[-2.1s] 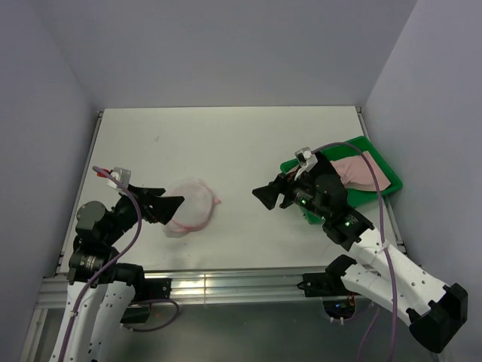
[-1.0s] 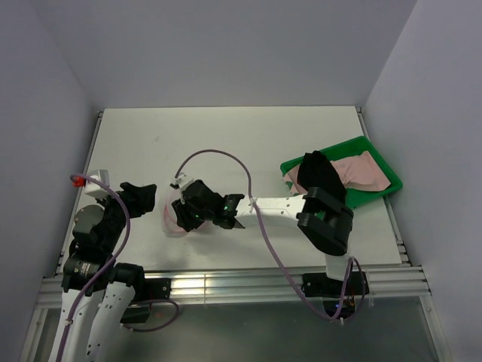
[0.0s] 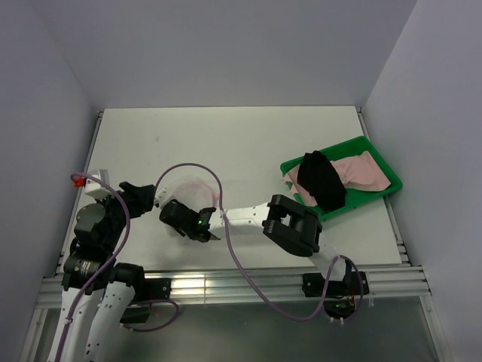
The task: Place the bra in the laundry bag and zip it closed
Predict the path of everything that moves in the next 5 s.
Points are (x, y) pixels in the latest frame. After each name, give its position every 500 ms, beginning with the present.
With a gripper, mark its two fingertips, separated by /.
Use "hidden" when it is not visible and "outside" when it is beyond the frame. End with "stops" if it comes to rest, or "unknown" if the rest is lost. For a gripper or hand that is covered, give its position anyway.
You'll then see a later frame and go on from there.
white mesh laundry bag with pink trim: (190, 206) (190, 206) (191, 209) (195, 210) (208, 203) (210, 201) (210, 200) (200, 189) (189, 182) (192, 193) (195, 204)
robot's left gripper: (135, 190)/(152, 185) (138, 189)/(156, 184) (150, 196)/(167, 189) (168, 209)/(184, 203) (176, 212)/(191, 208) (187, 214)/(197, 211) (189, 214)/(194, 213) (185, 177)/(185, 177) (160, 176)/(160, 176) (164, 194)/(164, 194) (168, 203)/(168, 203)
robot's right gripper: (179, 223)/(183, 218) (184, 213)/(185, 213) (195, 211)/(195, 211) (207, 185)/(207, 185) (223, 177)/(223, 177) (226, 177)/(226, 177) (226, 178)/(226, 178) (225, 169)/(225, 169) (215, 160)/(215, 160) (224, 173)/(226, 173) (256, 164)/(269, 165)

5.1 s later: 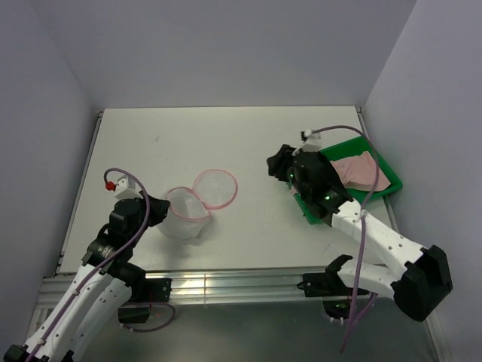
black bra: (322, 179) (318, 177) (312, 174) (306, 171) (283, 194) (258, 211) (248, 199) (247, 197) (247, 197) (250, 184) (248, 174)
robot's left gripper: (167, 202)/(168, 202) (152, 190)/(170, 184) (150, 186)/(170, 184) (150, 185)/(170, 184) (155, 184)/(175, 183) (168, 184)/(185, 185) (201, 191)/(217, 194) (241, 180)/(258, 186) (249, 168)/(262, 173) (257, 175)/(257, 175) (256, 143)/(256, 143)
robot's right gripper: (268, 159)/(280, 162) (309, 170)/(324, 176) (317, 174)/(317, 174) (324, 150)/(324, 150) (287, 160)/(287, 160) (260, 193)/(260, 193) (268, 168)/(280, 168) (293, 189)/(293, 189) (294, 194)/(294, 194) (289, 194)/(293, 194) (277, 176)/(294, 170)

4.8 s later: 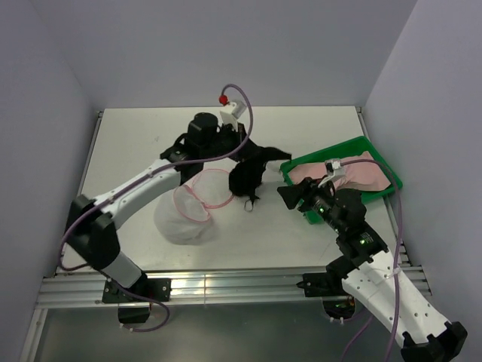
black bra: (252, 169) (241, 181) (234, 183) (240, 192) (249, 186) (247, 179) (245, 178) (246, 187) (228, 172) (227, 188) (226, 196)
robot's left gripper: (260, 150)/(260, 150) (255, 151)/(255, 151) (250, 154)/(250, 154) (245, 161)/(245, 161) (204, 167)/(219, 186) (216, 178)/(228, 200) (223, 178)/(230, 185) (236, 173)/(236, 173) (226, 156)/(226, 156) (222, 166)/(222, 166) (222, 176)/(222, 176)
robot's right gripper: (278, 187)/(291, 185) (283, 175)/(302, 154) (261, 176)/(274, 159) (256, 178)/(264, 163) (263, 158)/(263, 158) (256, 152)/(256, 152) (259, 153)/(259, 153) (262, 171)/(263, 170) (252, 216)/(262, 197) (243, 185)/(261, 161) (225, 191)/(238, 164)

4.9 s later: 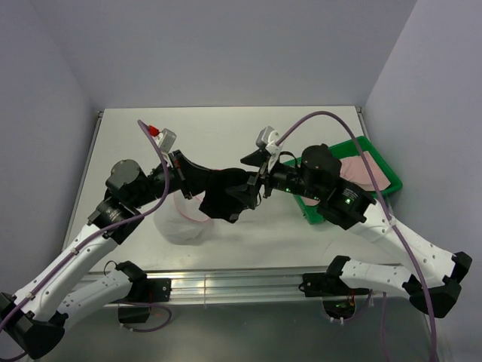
white mesh laundry bag with pink trim: (193, 207) (193, 207) (193, 207) (193, 207) (193, 207) (204, 203) (209, 204) (211, 207) (212, 208) (212, 208) (214, 213)
black bra: (227, 194) (223, 201) (232, 186) (229, 168) (223, 164) (228, 154) (229, 167) (227, 188) (222, 199) (217, 207) (215, 214)
robot's left gripper: (222, 175)/(222, 175) (221, 179)/(221, 179) (172, 167)/(193, 167) (176, 195)/(187, 193) (165, 198)/(180, 194) (192, 195)/(192, 195) (194, 201)/(194, 201) (189, 205)/(189, 205) (192, 204)/(192, 204) (193, 202)/(193, 202) (195, 192)/(195, 192)
robot's right gripper: (226, 188)/(240, 161) (227, 200)/(230, 189) (238, 181)/(238, 181) (242, 159)/(242, 159) (228, 161)/(228, 161) (233, 151)/(233, 151) (226, 169)/(226, 169) (225, 195)/(225, 195) (223, 193)/(223, 193) (214, 200)/(214, 200) (212, 220)/(212, 220)

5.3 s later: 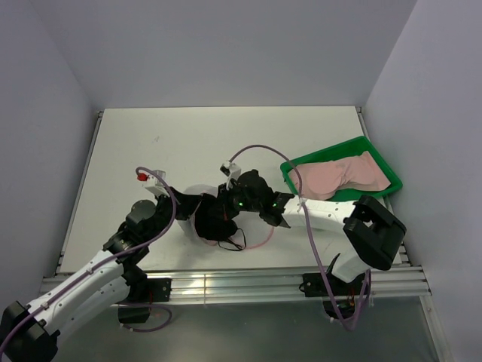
white mesh laundry bag with pink trim: (219, 217) (206, 196) (204, 203) (205, 206) (208, 207) (215, 203) (218, 206) (218, 209) (219, 207) (219, 206) (210, 188)
black bra: (214, 218) (207, 197) (206, 208) (208, 211) (208, 212) (213, 211) (212, 215) (213, 218) (214, 217) (214, 216) (203, 197)
robot's left gripper: (200, 196)/(200, 196) (205, 206)/(205, 206) (203, 208)/(203, 208) (199, 205)/(199, 205) (199, 206)/(199, 206) (201, 208)/(201, 208) (198, 194)/(198, 194) (196, 207)/(198, 206) (182, 194)/(195, 193) (201, 211)/(203, 211) (184, 184)/(184, 184)
robot's right gripper: (209, 212)/(209, 212) (202, 188)/(202, 188) (199, 197)/(212, 201) (221, 196)/(240, 198) (251, 196)/(265, 200) (259, 190)/(259, 190) (261, 168)/(261, 168) (254, 176)/(254, 176) (250, 176)/(250, 176) (250, 172)/(250, 172) (248, 156)/(248, 156)

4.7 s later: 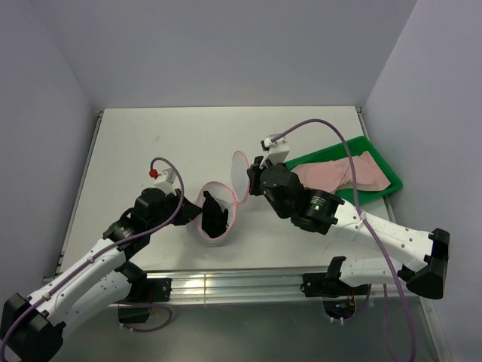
white mesh laundry bag with pink trim: (218, 205) (204, 184) (182, 181) (185, 187) (190, 186) stops
black bra: (214, 216) (196, 192) (172, 188) (171, 186) (172, 187) (173, 188) (173, 188) (173, 188) (173, 188) hidden (173, 188)
pink bra: (339, 176) (339, 176) (339, 176) (339, 176) (339, 176) (339, 176) (336, 172) (322, 149) (256, 161) (265, 205) (268, 220)
robot's left gripper: (200, 209)/(200, 209) (172, 179)/(172, 179) (143, 189)/(151, 181) (140, 183)/(158, 173) (163, 187)/(182, 190) (168, 192)/(186, 199) (166, 192)/(185, 199) (164, 191)/(183, 197) (165, 190)/(184, 195) (194, 195)/(208, 198) (226, 200)/(241, 199)
robot's right gripper: (249, 170)/(249, 170) (237, 151)/(237, 151) (203, 140)/(203, 140) (207, 140)/(227, 138) (306, 155)/(324, 164) (333, 170)/(345, 184) (337, 181)/(337, 181) (339, 132)/(339, 132) (272, 174)/(274, 174) (276, 194)/(288, 197) (281, 187)/(290, 189)

